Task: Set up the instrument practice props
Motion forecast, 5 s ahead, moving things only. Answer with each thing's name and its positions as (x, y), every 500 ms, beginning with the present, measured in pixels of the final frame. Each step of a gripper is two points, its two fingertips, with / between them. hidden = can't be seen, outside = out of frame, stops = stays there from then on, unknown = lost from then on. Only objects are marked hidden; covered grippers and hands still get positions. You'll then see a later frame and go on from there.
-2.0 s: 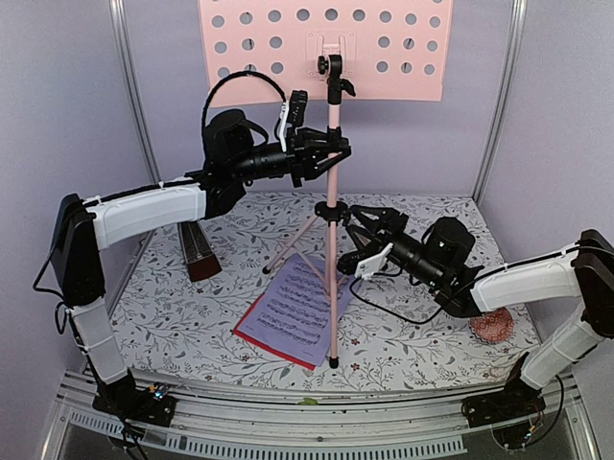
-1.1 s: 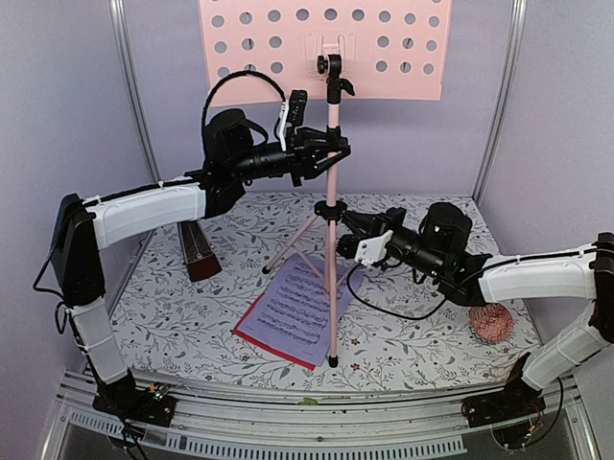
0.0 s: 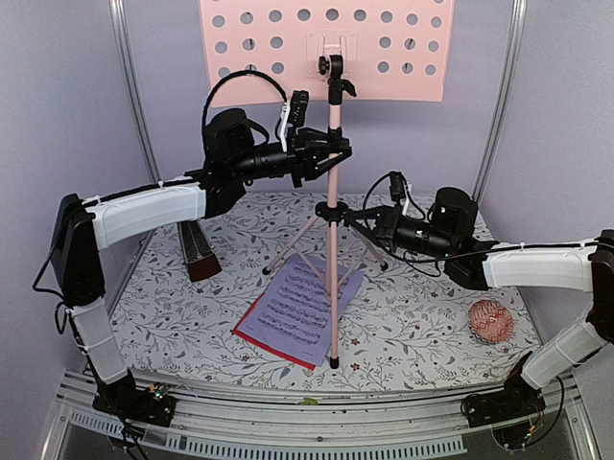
robot's left gripper: (348, 145)/(350, 151) (349, 146)/(351, 152) (349, 146)/(351, 152) (349, 146)/(351, 152) (350, 145)/(352, 151) (350, 145)/(352, 150) (350, 145)/(352, 151) (349, 143)/(351, 149) (351, 144)/(353, 150) (354, 142)/(357, 148) (337, 127)/(344, 132)
robot's right gripper: (345, 219)/(346, 220) (348, 220)/(348, 223) (357, 205)/(354, 221) (377, 199)/(392, 186) (364, 227)/(372, 206) (348, 234)/(351, 218) (347, 223)/(349, 214) (345, 219)/(346, 215) (348, 219)/(349, 216) (353, 209)/(364, 203) (369, 187)/(393, 183)

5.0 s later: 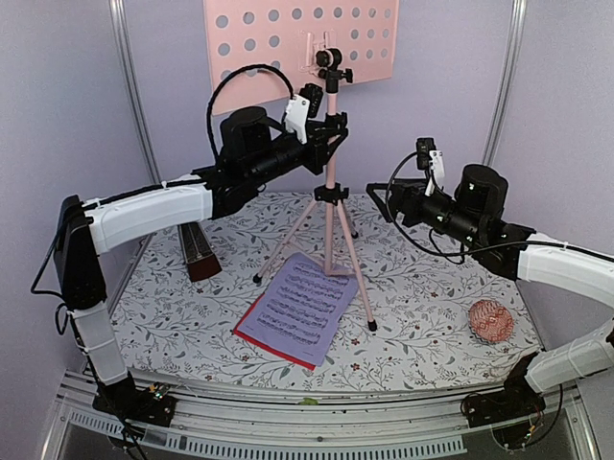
pink music stand: (329, 146) (313, 142) (313, 142) (314, 142) (314, 142) (314, 142) (314, 143) (314, 145) (324, 145) stops
purple sheet music: (300, 307) (300, 307) (303, 309) (305, 309) (305, 309) (305, 309) (312, 309) (333, 307) (354, 294) stops
red sheet music: (296, 310) (296, 310) (300, 312) (302, 312) (302, 312) (302, 312) (310, 312) (331, 311) (354, 297) stops
robot's left gripper: (335, 126)/(342, 130) (312, 120)/(321, 122) (292, 117)/(328, 123) (290, 154)/(330, 172) (271, 187)/(296, 205) (295, 210)/(311, 225) (304, 224)/(307, 226) (309, 230)/(312, 232) (330, 231)/(334, 231) (326, 250)/(350, 255) (277, 200)/(301, 205)
robot's right gripper: (368, 187)/(394, 184) (363, 195)/(390, 197) (361, 198)/(389, 201) (361, 190)/(389, 193) (353, 208)/(382, 208) (346, 246)/(376, 241) (349, 238)/(377, 234) (336, 228)/(362, 220) (330, 220)/(351, 210) (333, 207)/(354, 195) (351, 211)/(376, 203)

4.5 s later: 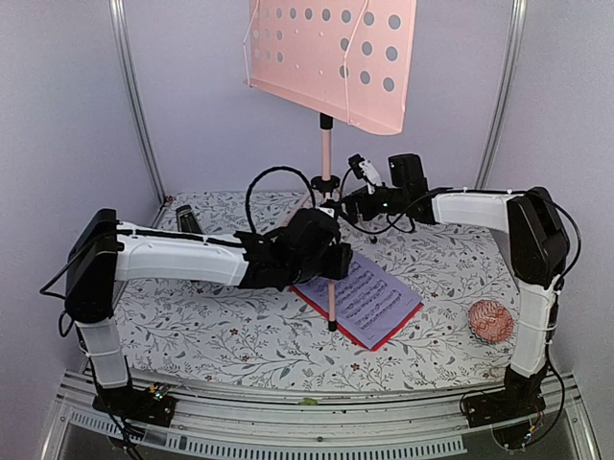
pink music stand: (326, 145) (326, 145) (326, 145) (319, 139) (297, 136) (307, 141) (292, 144) (288, 146) stops
purple sheet music: (356, 292) (356, 292) (356, 292) (364, 281) (375, 256) stops
red sheet music: (356, 295) (356, 295) (356, 295) (366, 283) (377, 257) (379, 254) stops
robot's left gripper: (328, 250)/(351, 255) (278, 202)/(304, 207) (300, 199)/(314, 214) (303, 210)/(307, 214) (285, 221)/(288, 223) (282, 228)/(285, 230) (267, 233)/(270, 235) (267, 235)/(271, 238) (259, 235)/(274, 245) (256, 230)/(272, 240) (254, 227)/(270, 237)
robot's right gripper: (332, 208)/(354, 196) (350, 209)/(374, 201) (333, 243)/(360, 233) (322, 248)/(351, 241) (332, 237)/(360, 231) (385, 231)/(410, 238) (392, 244)/(410, 260) (412, 257)/(424, 275) (419, 252)/(427, 268) stops

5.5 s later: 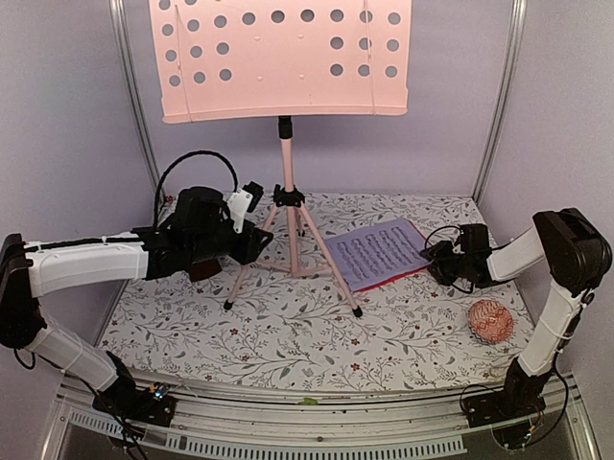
purple sheet music: (378, 254) (375, 253) (367, 251) (359, 249) (364, 239) (392, 220) (395, 220) (370, 249) (316, 207) (291, 82) (290, 27)
robot's left gripper: (254, 227)/(270, 237) (255, 228)/(271, 238) (255, 229)/(271, 239) (256, 230)/(272, 239) (252, 222)/(269, 229) (217, 217)/(234, 218) (179, 173)/(191, 172) (161, 101)/(172, 96) (173, 79)/(185, 74) (179, 63)/(188, 60) (182, 60)/(184, 59)
robot's right gripper: (422, 252)/(429, 266) (420, 243)/(427, 258) (406, 233)/(413, 246) (391, 240)/(399, 252) (387, 242)/(387, 243) (413, 197)/(413, 197) (414, 204)/(414, 204) (404, 238)/(404, 238) (372, 187)/(372, 186) (352, 55)/(353, 55) (348, 2)/(348, 2)

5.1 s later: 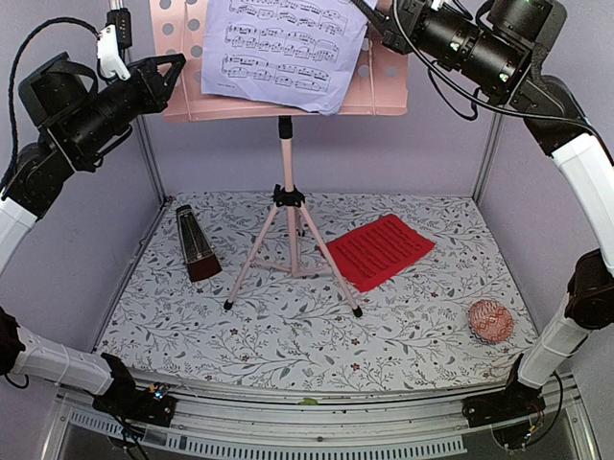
purple sheet music: (290, 19) (283, 19) (275, 23) (268, 27) (265, 29) (259, 33) (255, 36) (252, 44) (250, 34) (230, 36) (218, 37)
robot's left gripper: (183, 60)/(184, 59) (183, 60)/(183, 60) (182, 64)/(182, 64) (178, 65)/(179, 65) (172, 66)/(181, 66) (193, 63)/(195, 63) (191, 65)/(191, 65) (189, 66)/(189, 66) (194, 65)/(194, 65) stops
robot's right gripper: outside outside outside outside (324, 1)/(325, 1) (319, 4)/(319, 4) (317, 6)/(317, 6) (304, 9)/(305, 9) outside outside outside

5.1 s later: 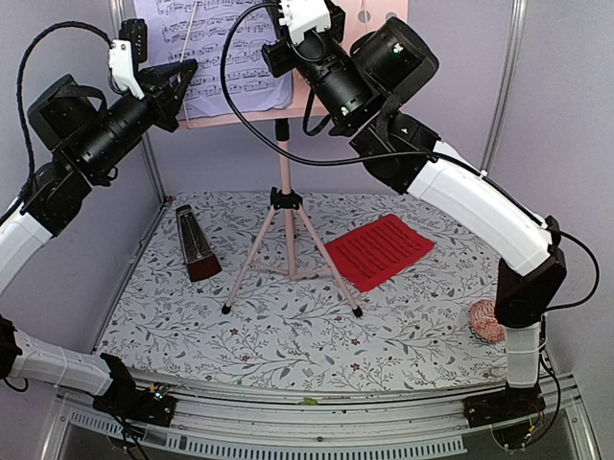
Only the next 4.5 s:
purple sheet music: (215, 37) (215, 37) (216, 37) (213, 36) (207, 34) (206, 34) (207, 34) (205, 36) (202, 39) (201, 40)
robot's left gripper: (196, 65)/(196, 65) (197, 64)/(197, 64) (198, 66)/(204, 68) (185, 72)/(198, 75) (124, 90)/(143, 89) (135, 95)/(163, 95) (141, 90)/(155, 91) (144, 96)/(144, 96) (151, 111)/(151, 111) (135, 112)/(155, 112)
robot's right gripper: outside outside (258, 1)/outside (248, 11)/(266, 2) (241, 21)/(265, 9) (239, 38)/(270, 21) (250, 36)/(283, 18) (249, 37)/(284, 18) (249, 37)/(284, 18) (245, 52)/(284, 29)

